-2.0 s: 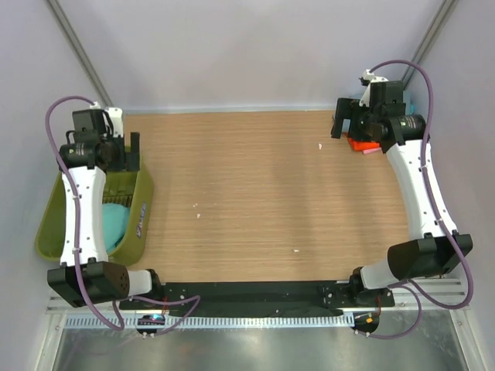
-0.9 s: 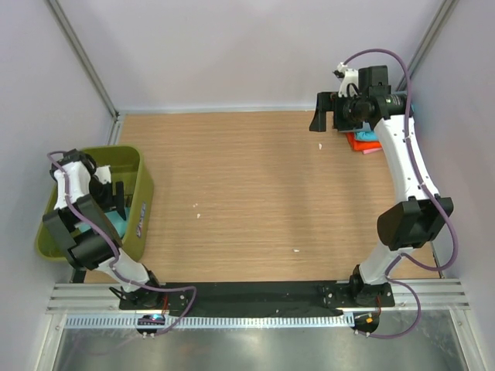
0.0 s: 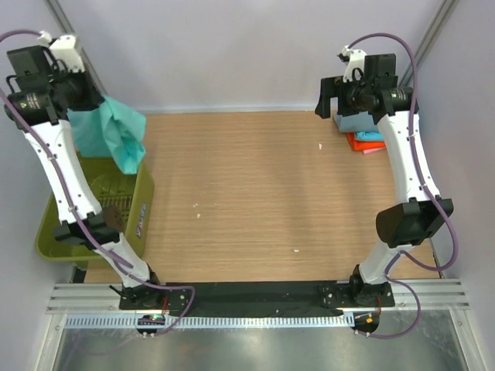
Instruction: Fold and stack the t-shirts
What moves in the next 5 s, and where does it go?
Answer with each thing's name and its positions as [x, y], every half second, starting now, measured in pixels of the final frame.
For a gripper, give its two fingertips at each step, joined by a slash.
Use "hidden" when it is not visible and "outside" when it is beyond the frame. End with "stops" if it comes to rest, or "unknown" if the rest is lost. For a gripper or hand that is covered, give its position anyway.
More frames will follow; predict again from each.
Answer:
teal t-shirt: [110, 131] [217, 108] [288, 178] [290, 179] [290, 179] [290, 179] [290, 179] [291, 174] [303, 166] [314, 158] [318, 156]
robot's left gripper: [105, 98]/[105, 98] [193, 55]/[193, 55] [199, 139]/[218, 143] [165, 156]/[187, 156] [149, 151]/[172, 150] [148, 151]/[170, 149] [145, 151]/[168, 148] [152, 148]/[173, 146] [185, 151]/[203, 154] [252, 175]/[264, 188] [275, 169]/[284, 182]
robot's right gripper: [317, 111]/[343, 105] [325, 113]/[352, 108] [318, 122]/[341, 112] [277, 213]/[278, 191] [254, 209]/[258, 189] [248, 220]/[252, 202] [249, 215]/[250, 210] [246, 144]/[247, 143] [320, 92]/[321, 91] [337, 101]/[338, 100] [345, 106]/[346, 106]

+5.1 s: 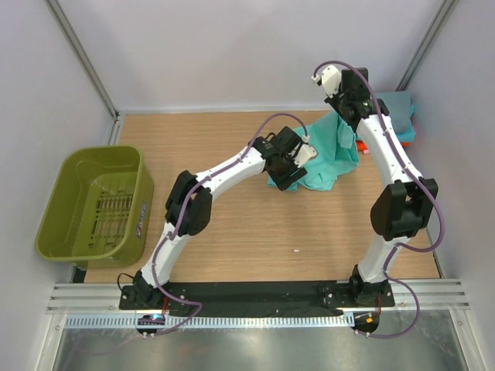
teal t-shirt: [318, 156] [318, 156] [318, 156] [318, 156] [315, 138] [313, 141] [303, 174] [284, 183] stops
robot's left gripper: [277, 174]/[286, 187] [278, 182]/[286, 193] [283, 178]/[288, 185] [284, 183]/[284, 183] [254, 129]/[254, 129] [215, 131]/[215, 131] [214, 161]/[214, 161] [209, 155]/[221, 171] [237, 215]/[241, 226] [244, 217]/[249, 226] [242, 222]/[244, 226]
robot's right gripper: [347, 106]/[348, 105] [350, 106]/[350, 105] [350, 107]/[351, 106] [350, 107]/[351, 106] [357, 91]/[358, 90] [394, 86]/[396, 85] [341, 133]/[342, 133] [341, 136]/[359, 128] [338, 162]/[353, 153] stops

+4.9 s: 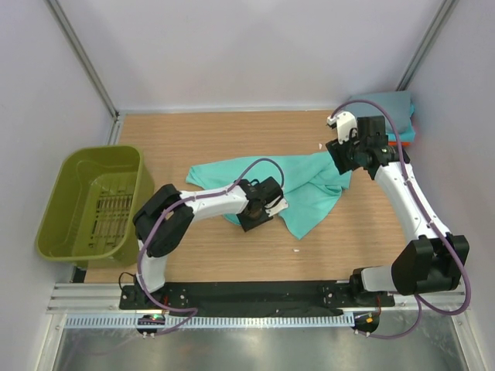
robot's left gripper: [242, 221]/[246, 228] [239, 222]/[239, 222] [231, 204]/[231, 204] [233, 204]/[233, 204] [235, 203]/[235, 203] [235, 204]/[235, 204] [235, 205]/[235, 205] [235, 206]/[235, 206] [236, 206]/[236, 206] [236, 206]/[236, 206] [235, 195]/[235, 195]
robot's right gripper: [337, 164]/[351, 155] [340, 168]/[354, 159] [352, 173]/[364, 169] [356, 191]/[366, 187] [345, 211]/[353, 199] [345, 193]/[351, 183] [345, 179]/[346, 178] [343, 188]/[348, 179] [340, 195]/[343, 189] [342, 188]/[343, 187] [347, 161]/[347, 161]

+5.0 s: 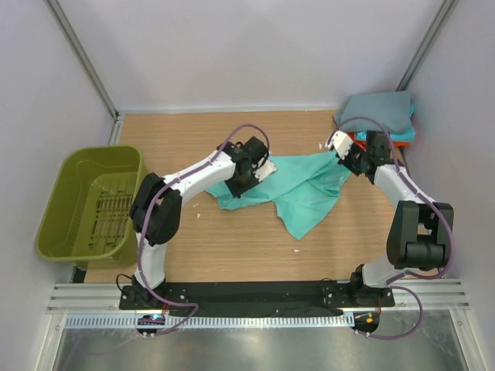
teal t-shirt: [283, 183] [282, 151] [302, 124] [294, 137] [285, 213] [269, 231] [273, 188] [270, 178] [270, 176] [270, 176] [271, 185]
robot's left gripper: [235, 195]/[235, 195] [199, 92]/[199, 92] [176, 76]/[176, 76] [116, 75]/[116, 75] [162, 120]/[162, 120] [186, 169]/[186, 169] [192, 141]/[192, 141] [190, 132]/[190, 132] [191, 125]/[191, 125] [194, 132]/[194, 132] [191, 151]/[191, 151]
robot's right gripper: [347, 161]/[347, 161] [368, 98]/[368, 98] [418, 53]/[418, 53] [493, 66]/[493, 66] [416, 93]/[416, 93] [344, 143]/[344, 143] [324, 116]/[324, 116] [319, 109]/[319, 109] [320, 102]/[320, 102] [326, 104]/[326, 104] [329, 122]/[329, 122]

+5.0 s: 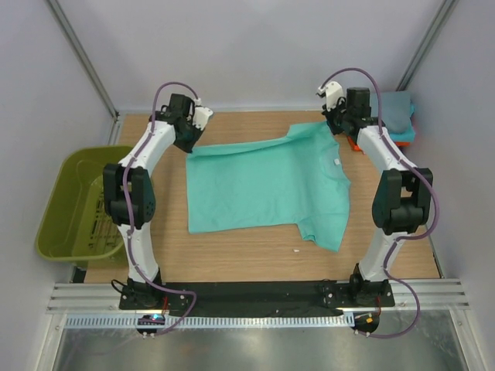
teal t-shirt: [271, 185] [271, 187] [268, 192] [267, 192] [266, 193] [266, 193] [266, 193] [265, 191] [263, 181] stops
robot's left gripper: [191, 151]/[191, 151] [190, 155]/[190, 155] [185, 168]/[185, 168] [184, 173]/[184, 173] [179, 179]/[184, 182] [184, 154]/[192, 158] [191, 171]/[199, 174] [194, 170]/[201, 172] [194, 155]/[203, 157] [188, 145]/[205, 150] [182, 153]/[206, 157]
robot's right gripper: [329, 122]/[329, 122] [330, 134]/[330, 134] [328, 154]/[328, 154] [326, 168]/[326, 168] [322, 182]/[326, 178] [315, 153]/[323, 148] [308, 155]/[317, 152] [309, 157]/[317, 154] [309, 151]/[318, 148] [312, 143]/[321, 138] [315, 192]/[320, 181]

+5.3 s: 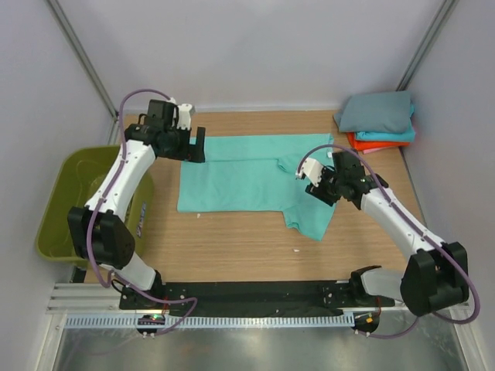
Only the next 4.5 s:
robot's left gripper: [181, 157]/[205, 160] [173, 183]/[190, 189] [171, 185]/[189, 191] [171, 186]/[189, 193] [168, 191]/[186, 197] [170, 201]/[186, 205] [174, 209]/[186, 210] [177, 213]/[188, 214] [180, 214]/[185, 214] [184, 214]/[184, 214]
robot's right gripper: [318, 196]/[324, 184] [324, 236]/[323, 224] [321, 242]/[320, 231] [319, 245]/[317, 235] [318, 239]/[318, 238] [318, 236]/[318, 236] stops

